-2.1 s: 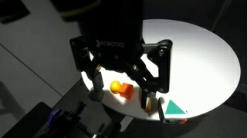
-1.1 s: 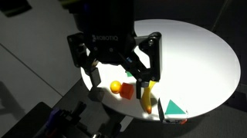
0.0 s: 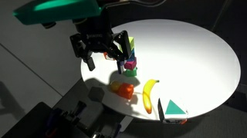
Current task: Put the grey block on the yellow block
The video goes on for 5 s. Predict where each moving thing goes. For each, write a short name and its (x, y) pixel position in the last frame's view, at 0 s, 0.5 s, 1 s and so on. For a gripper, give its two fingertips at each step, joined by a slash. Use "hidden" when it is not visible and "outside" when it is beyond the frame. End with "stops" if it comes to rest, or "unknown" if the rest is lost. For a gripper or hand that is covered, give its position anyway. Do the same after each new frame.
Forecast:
gripper: (121, 73)/(94, 71) (123, 74)/(99, 73) (123, 75)/(100, 73) (119, 76)/(96, 75) (112, 77)/(91, 78) (109, 83)/(89, 84) (105, 87)/(87, 87) (104, 92)/(86, 92) (103, 95)/(86, 95) (103, 95)/(90, 95) (102, 95)/(92, 95)

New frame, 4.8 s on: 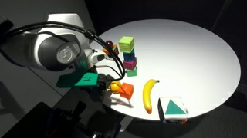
grey block: (96, 94) (96, 92) (96, 87) (98, 77) (102, 66) (106, 55) (110, 46) (113, 36) (117, 28) (121, 28) (125, 29)
gripper: (102, 95)/(92, 95) (101, 94)/(91, 94) (101, 89)/(90, 89) (104, 76)/(93, 77) (108, 66)/(96, 66) (112, 56)/(99, 56) (116, 42)/(102, 44) (119, 31)/(105, 33) (124, 24)/(110, 25) (131, 24)/(118, 25) (132, 27)/(119, 28)

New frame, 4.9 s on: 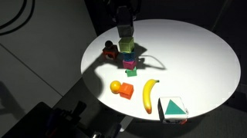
grey block: (125, 29) (124, 31) (125, 33) stops
gripper: (132, 27)/(119, 28) (131, 30)/(119, 30) (131, 31)/(119, 32) (130, 32)/(119, 33) (134, 31)/(116, 32) (135, 28)/(115, 30) (135, 19)/(114, 22) (132, 18)/(110, 20) (125, 27)/(105, 27) (115, 36)/(94, 35) (106, 38)/(85, 37)

